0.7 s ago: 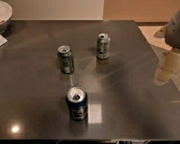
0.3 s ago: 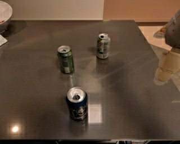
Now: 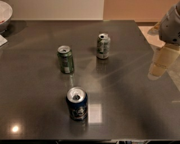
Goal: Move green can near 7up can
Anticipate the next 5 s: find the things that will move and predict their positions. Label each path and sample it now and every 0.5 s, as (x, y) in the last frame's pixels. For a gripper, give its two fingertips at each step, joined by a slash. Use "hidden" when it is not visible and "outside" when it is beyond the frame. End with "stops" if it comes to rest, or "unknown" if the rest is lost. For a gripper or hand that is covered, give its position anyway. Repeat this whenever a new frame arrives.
green soda can: (66, 60) (66, 60) (66, 60) (66, 60) (66, 60) (66, 60) (66, 60) (66, 60) (66, 60) (69, 59) (77, 58)
robot gripper: (153, 77)/(149, 33) (132, 68)/(130, 29) (115, 63)/(114, 27) (99, 61)/(99, 27) (82, 58)/(84, 27) (74, 64)/(75, 34) (69, 65)/(71, 39) (67, 64)/(69, 44) (66, 62)/(67, 48) (69, 60)/(70, 46) (77, 60)/(79, 45)

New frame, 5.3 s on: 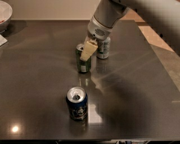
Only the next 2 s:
green soda can: (83, 58) (93, 56) (102, 55) (107, 54) (110, 53)
robot gripper: (84, 59)/(85, 45) (93, 57)/(95, 43) (102, 55)/(105, 42) (106, 54)/(110, 41) (109, 54)/(113, 42)

